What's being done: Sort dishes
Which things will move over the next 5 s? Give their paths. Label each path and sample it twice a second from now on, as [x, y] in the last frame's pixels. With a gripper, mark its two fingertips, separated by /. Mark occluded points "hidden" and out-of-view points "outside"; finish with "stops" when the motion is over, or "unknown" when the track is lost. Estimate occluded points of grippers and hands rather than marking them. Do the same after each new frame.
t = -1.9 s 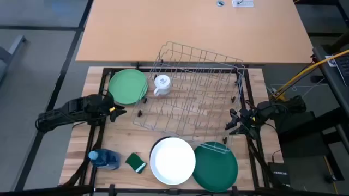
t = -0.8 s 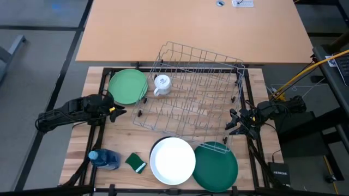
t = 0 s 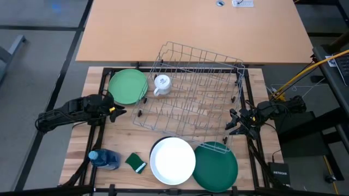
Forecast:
robot's left gripper: [125, 108]/[126, 112] [125, 108]/[126, 112] [125, 108]/[127, 111] [122, 95]/[125, 94] [120, 81]/[121, 82] [137, 90]/[137, 93] [153, 103]/[152, 109] [167, 132]/[165, 138] [168, 146]/[168, 151] [157, 152]/[158, 156] [149, 149]/[152, 153]
robot's right gripper: [229, 135]/[225, 130] [229, 135]/[225, 130] [229, 135]/[225, 130] [229, 134]/[225, 130] [224, 127]/[222, 122] [224, 127]/[222, 122] [224, 127]/[222, 122] [225, 126]/[222, 122] [227, 128]/[223, 124] stops

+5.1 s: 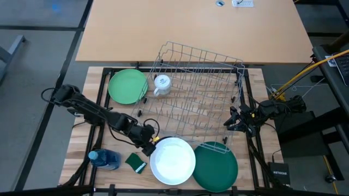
white plate: [173, 161] [173, 161] [173, 161] [173, 163] [174, 163] [172, 163] [178, 165] [184, 167] [193, 154] [200, 139] [201, 128]
robot's left gripper: [149, 149]/[152, 153] [152, 151]/[155, 154] [153, 151]/[156, 153] [156, 153]/[156, 153] [157, 152]/[157, 153] [156, 152]/[156, 152] [159, 153]/[159, 153] [164, 155]/[164, 155] [174, 143]/[174, 143] [181, 126]/[181, 126] [184, 111]/[184, 111]
robot's right gripper: [227, 130]/[224, 126] [227, 130]/[224, 126] [227, 130]/[224, 126] [227, 130]/[224, 126] [227, 130]/[224, 126] [227, 130]/[224, 126] [227, 129]/[224, 126] [227, 129]/[224, 126] [227, 128]/[224, 125] [226, 120]/[223, 117] [230, 115]/[227, 112]

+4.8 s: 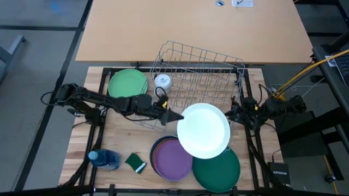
white plate: [203, 131] [198, 124] [194, 119] [193, 119] [193, 120] [192, 119] [192, 118] [196, 118] [221, 126] [259, 140] [223, 125]
robot's left gripper: [184, 117]/[184, 117] [184, 103]/[184, 103] [180, 103]/[180, 103] [179, 104]/[179, 104] [179, 104]/[179, 104] [179, 104]/[179, 104] [180, 102]/[181, 103] [184, 90]/[184, 92] [181, 76]/[180, 79] [184, 90]/[183, 95] [185, 110]/[183, 115]
robot's right gripper: [228, 118]/[225, 115] [227, 105]/[225, 102] [217, 109]/[217, 105] [214, 112]/[214, 110] [210, 118]/[211, 118] [206, 119]/[207, 119] [205, 118]/[205, 118] [207, 116]/[207, 116] [222, 115]/[220, 115] [253, 125]/[251, 124] [229, 114]/[229, 111]

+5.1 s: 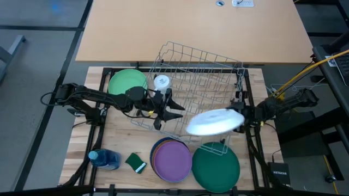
white plate: [215, 122] [206, 113] [202, 120] [200, 116] [195, 112] [189, 108] [184, 104] [178, 102] [173, 101] [171, 102] [169, 104]
robot's left gripper: [185, 110]/[183, 116] [185, 107]/[184, 113] [185, 100]/[185, 106] [185, 99]/[185, 104] [185, 99]/[185, 105] [185, 99]/[185, 104] [182, 94]/[181, 100] [173, 90]/[172, 96] [175, 93]/[174, 100] stops
robot's right gripper: [226, 111]/[226, 108] [220, 105]/[220, 103] [213, 111]/[213, 110] [210, 110]/[210, 108] [201, 108]/[201, 107] [200, 106]/[200, 105] [191, 101]/[190, 100] [180, 96]/[179, 95] [179, 100]/[178, 99] [174, 104]/[174, 103] [174, 103]/[173, 101]

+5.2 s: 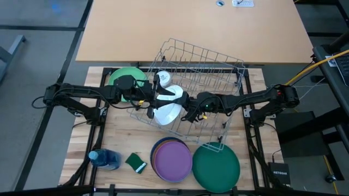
robot's left gripper: [175, 95]/[174, 101] [175, 95]/[174, 101] [174, 94]/[173, 100] [151, 92]/[149, 99] [148, 99]/[147, 105] [138, 98]/[138, 103] [143, 106]/[142, 110] stops

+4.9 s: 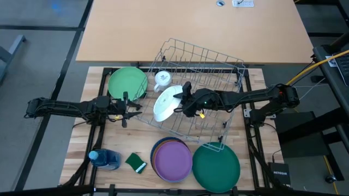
robot's left gripper: [143, 107]/[143, 113] [143, 107]/[143, 113] [143, 107]/[143, 113] [143, 107]/[143, 113] [143, 107]/[143, 113] [143, 107]/[143, 113] [143, 107]/[143, 113] [143, 106]/[142, 110] [141, 103]/[141, 106] [133, 80]/[133, 84] [135, 83]/[136, 87]
robot's right gripper: [174, 99]/[174, 97] [174, 98]/[174, 96] [176, 102]/[174, 96] [178, 99]/[178, 88] [189, 110]/[189, 97] [199, 137]/[195, 124] [202, 151]/[197, 139] [198, 153]/[193, 141] [196, 149]/[191, 136] [204, 146]/[200, 134] [223, 156]/[224, 146]

